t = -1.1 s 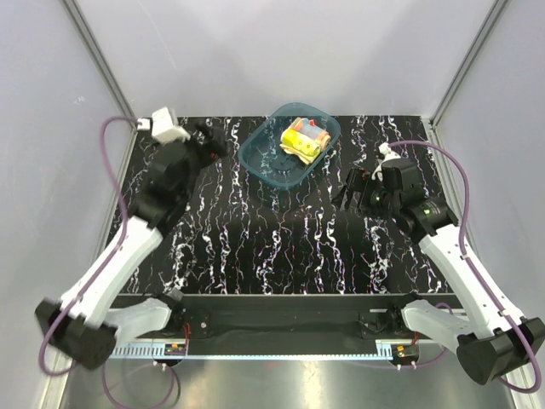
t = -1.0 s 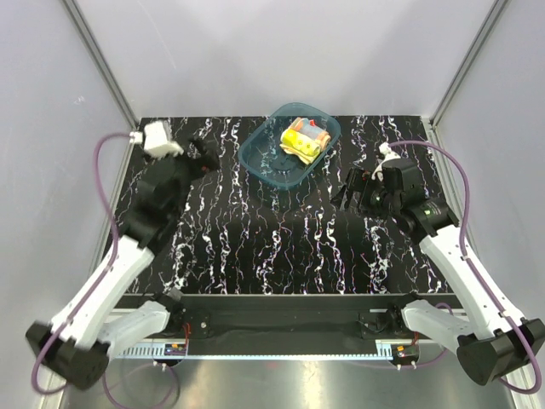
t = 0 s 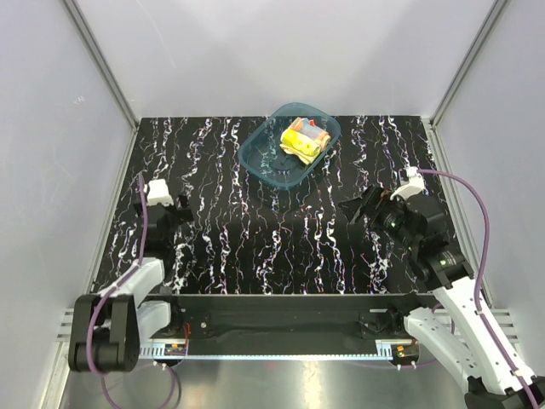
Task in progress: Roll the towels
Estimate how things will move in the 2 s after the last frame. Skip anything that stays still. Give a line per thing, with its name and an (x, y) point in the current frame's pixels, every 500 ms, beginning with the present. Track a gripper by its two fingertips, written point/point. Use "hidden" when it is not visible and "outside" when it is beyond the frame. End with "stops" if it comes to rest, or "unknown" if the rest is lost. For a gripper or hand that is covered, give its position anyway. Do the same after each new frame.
robot's right gripper: (340, 203)/(363, 208) (337, 202)/(360, 207) (338, 199)/(364, 199) (373, 195)/(401, 200) (376, 196)/(401, 200)

